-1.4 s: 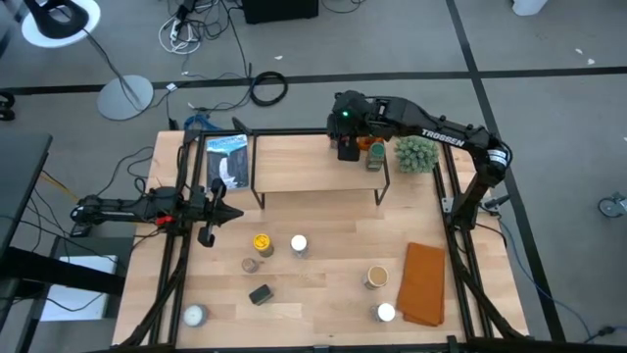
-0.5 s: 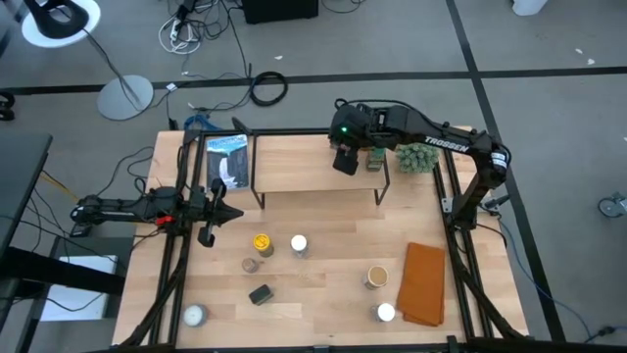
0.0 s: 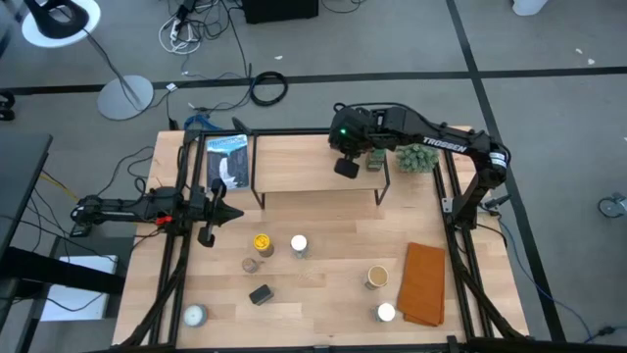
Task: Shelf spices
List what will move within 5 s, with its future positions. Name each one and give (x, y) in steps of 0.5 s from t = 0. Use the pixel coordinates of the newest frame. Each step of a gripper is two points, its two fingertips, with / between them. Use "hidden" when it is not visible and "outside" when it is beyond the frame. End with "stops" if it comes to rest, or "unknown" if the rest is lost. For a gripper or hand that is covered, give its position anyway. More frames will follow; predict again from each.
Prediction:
robot's right gripper: (342, 147)/(342, 146) (347, 140)/(347, 140) (349, 137)/(349, 137) (347, 141)/(347, 141) (352, 137)/(352, 137) (348, 140)/(348, 140) (351, 137)/(351, 137) (350, 136)/(350, 136) (337, 148)/(337, 148) (344, 176)/(344, 176) (370, 219)/(370, 219)

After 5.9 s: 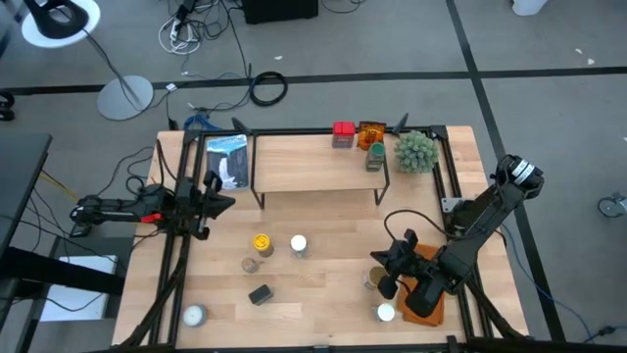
robot's left gripper: (235, 200)/(235, 201) (237, 195)/(234, 206) (247, 210)/(243, 221) (256, 229)/(255, 241) (260, 237)/(260, 250) (264, 234)/(264, 246) (267, 237)/(268, 250) (280, 237)/(280, 250) (280, 235)/(281, 249) (278, 231)/(279, 253) (267, 231)/(271, 252)

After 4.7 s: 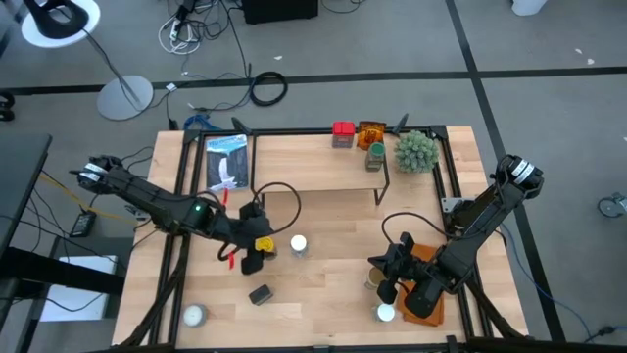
yellow-lidded spice jar: (266, 247) (267, 247) (267, 247) (269, 244) (278, 223) (296, 174) (309, 142) (312, 134) stops
robot's left gripper: (273, 231)/(275, 253) (267, 235)/(271, 256) (268, 238)/(271, 254) (268, 239)/(271, 253) (277, 212)/(279, 227) (293, 156)/(296, 171) (310, 129)/(312, 143) (310, 124)/(313, 137) (310, 125)/(313, 138) (310, 124)/(314, 139) (302, 118)/(307, 135)

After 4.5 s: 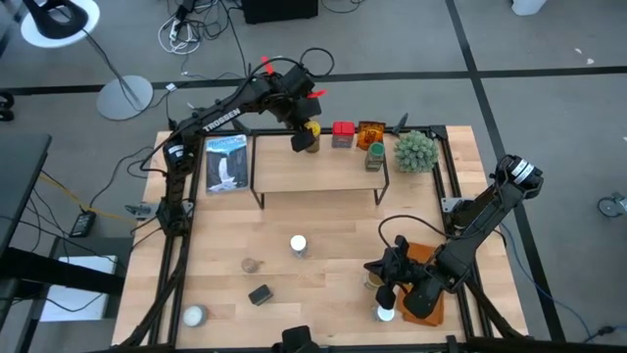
robot's left gripper: (310, 124)/(314, 139) (302, 118)/(307, 135) (305, 137)/(308, 157) (275, 165)/(281, 186) (254, 201)/(259, 222) (250, 232)/(255, 254) (251, 245)/(255, 267) (254, 251)/(257, 272) (259, 275)/(261, 295) (260, 280)/(265, 299) (258, 282)/(262, 298)

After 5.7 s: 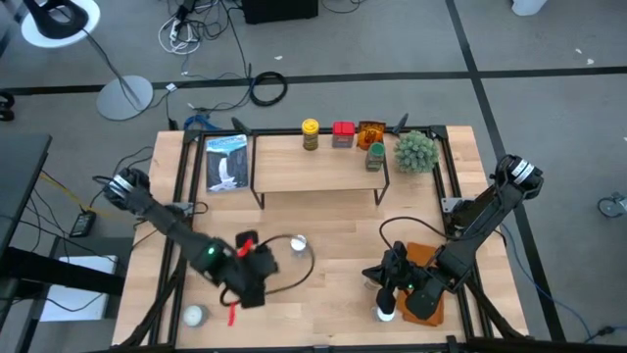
black spice tin: (267, 269) (303, 196) (324, 169) (340, 156) (344, 155) (344, 159) (343, 162) (343, 162) hidden hidden hidden
robot's left gripper: (269, 262)/(270, 272) (301, 183)/(302, 194) (320, 160)/(320, 169) (339, 148)/(340, 156) (344, 149)/(345, 158) (342, 151)/(343, 161) (342, 150)/(343, 161) (341, 144)/(343, 155) (349, 160)/(348, 173) (372, 180)/(373, 194) (327, 196)/(330, 210)

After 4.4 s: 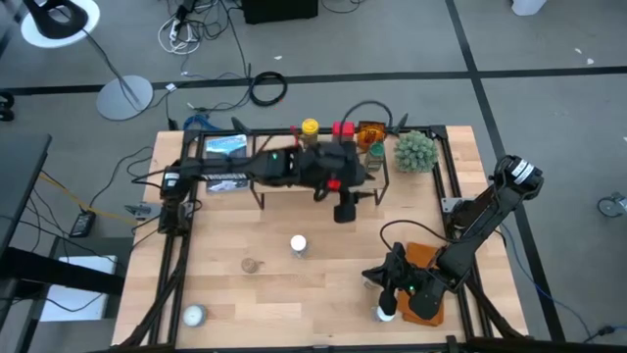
robot's left gripper: (373, 177)/(373, 191) (341, 196)/(343, 210) (287, 206)/(290, 219) (274, 208)/(277, 220) (273, 208)/(276, 220) (273, 208)/(276, 220) (274, 209)/(276, 221) (274, 210)/(276, 222) (272, 210)/(274, 222) (260, 206)/(261, 219) (259, 212)/(260, 225)
robot's right gripper: (363, 274)/(363, 274) (365, 273)/(365, 273) (391, 269)/(391, 269) (421, 276)/(422, 274) (388, 281)/(393, 267) (378, 291)/(378, 268) (377, 289)/(377, 267) (374, 287)/(374, 266) (371, 284)/(373, 263) (371, 284)/(374, 265) (363, 276)/(366, 256)

